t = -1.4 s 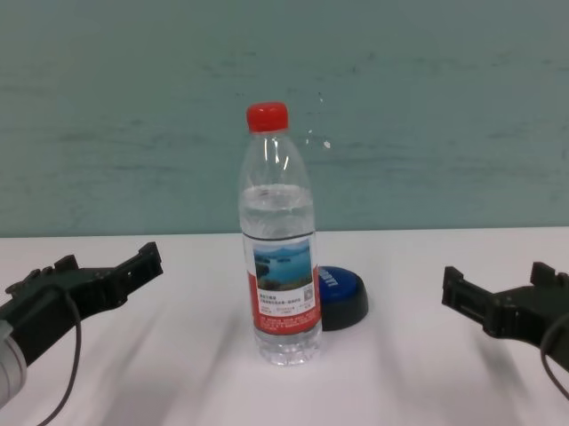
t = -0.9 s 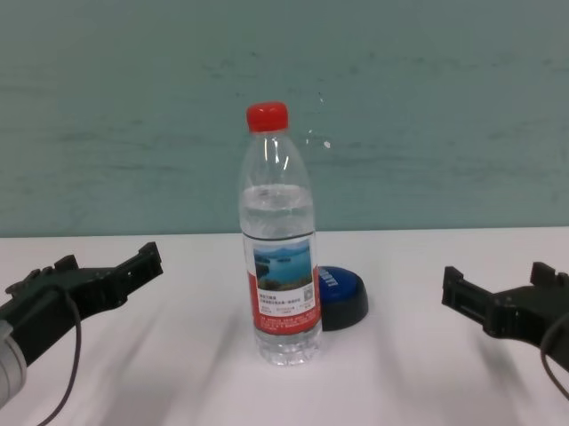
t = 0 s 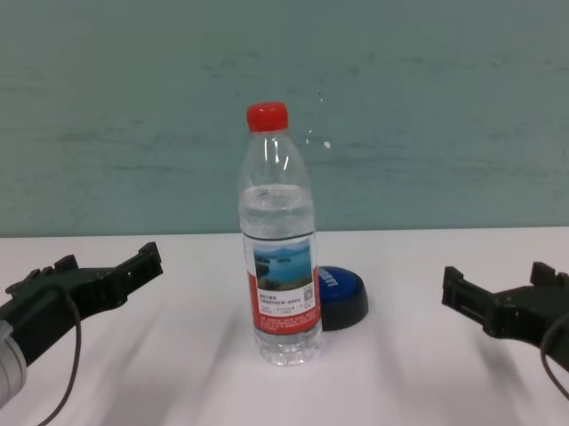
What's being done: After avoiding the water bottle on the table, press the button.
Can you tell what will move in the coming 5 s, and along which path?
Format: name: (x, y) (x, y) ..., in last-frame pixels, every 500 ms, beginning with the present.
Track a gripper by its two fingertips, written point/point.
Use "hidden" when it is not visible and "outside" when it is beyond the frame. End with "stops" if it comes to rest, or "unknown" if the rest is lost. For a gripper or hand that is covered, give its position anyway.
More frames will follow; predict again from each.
robot's left gripper: (47, 240)/(128, 249) (46, 239)/(128, 249) (30, 230)/(117, 243) (2, 230)/(95, 248) (12, 247)/(105, 274) (66, 264)/(149, 305) (103, 261)/(181, 309) (113, 259)/(190, 306) (112, 257)/(189, 304) (105, 249)/(181, 298) (71, 236)/(144, 286)

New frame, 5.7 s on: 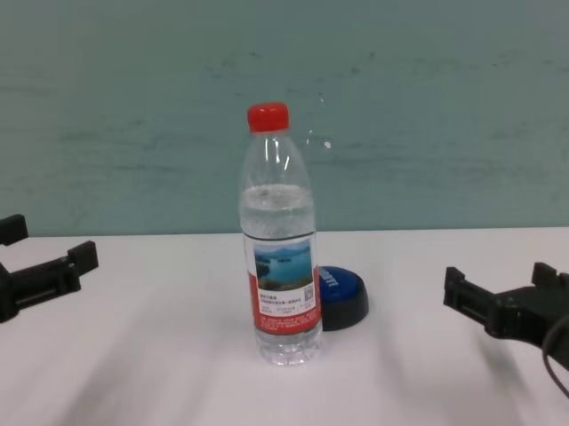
robot's left gripper: (8, 194)/(80, 240) (18, 179)/(84, 222) (62, 176)/(123, 215) (106, 178)/(161, 215) (136, 175)/(187, 210) (159, 166)/(209, 200) (172, 164)/(222, 196) (173, 164)/(223, 197) (149, 169)/(199, 205) (103, 177)/(155, 218) (64, 186)/(122, 235)

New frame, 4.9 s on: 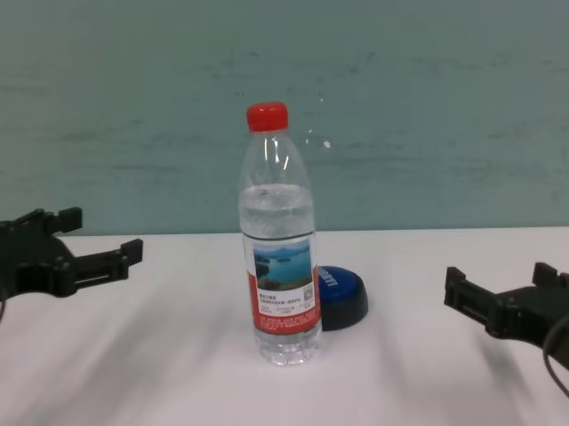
robot's left gripper: (70, 184)/(126, 231) (73, 198)/(134, 251) (133, 214)/(196, 270) (171, 220)/(237, 273) (165, 232)/(238, 282) (131, 251)/(212, 298) (96, 265)/(183, 310) (80, 280)/(169, 323) (78, 291)/(167, 336) stops

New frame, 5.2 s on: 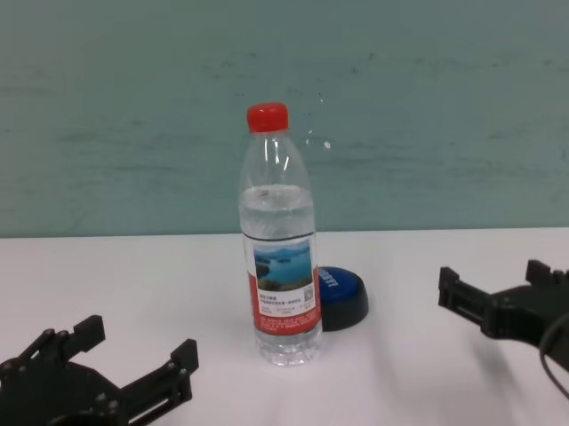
robot's right gripper: (449, 247)/(533, 244) (444, 220)/(527, 210) (441, 211)/(522, 189) (414, 230)/(493, 200) (390, 260)/(465, 230) (401, 279)/(475, 245) (432, 289)/(505, 259) (457, 290)/(528, 270) (461, 295)/(533, 274) (460, 296)/(532, 274) (460, 290)/(531, 268)

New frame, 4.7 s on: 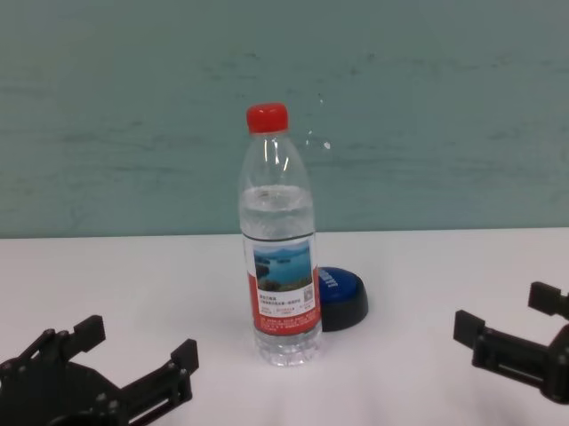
robot's right gripper: (460, 296)/(532, 274) (462, 281)/(531, 259) (474, 245)/(537, 225) (472, 215)/(530, 197) (441, 200)/(496, 186) (419, 195)/(472, 183) (393, 193)/(444, 180) (368, 199)/(418, 186) (351, 209)/(401, 196) (341, 219)/(390, 204) (333, 224)/(382, 208)

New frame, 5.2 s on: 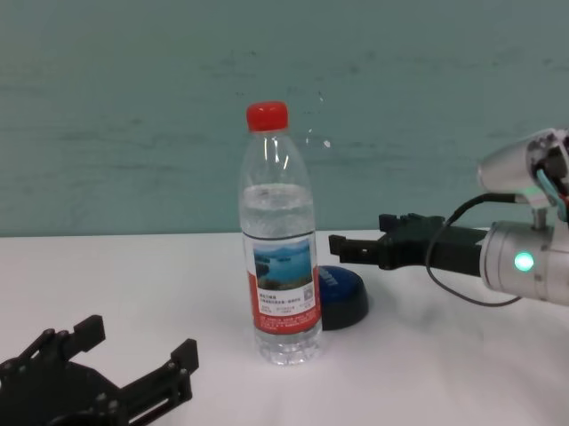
robot's right gripper: (330, 225)/(378, 210) (326, 238)/(374, 223) (325, 256)/(372, 240) (327, 238)/(375, 223) (341, 204)/(390, 189) (366, 190)/(417, 176) (411, 170)/(466, 155) (444, 162)/(504, 147) (462, 182)/(526, 168) (462, 203)/(531, 192) (444, 222)/(520, 207)

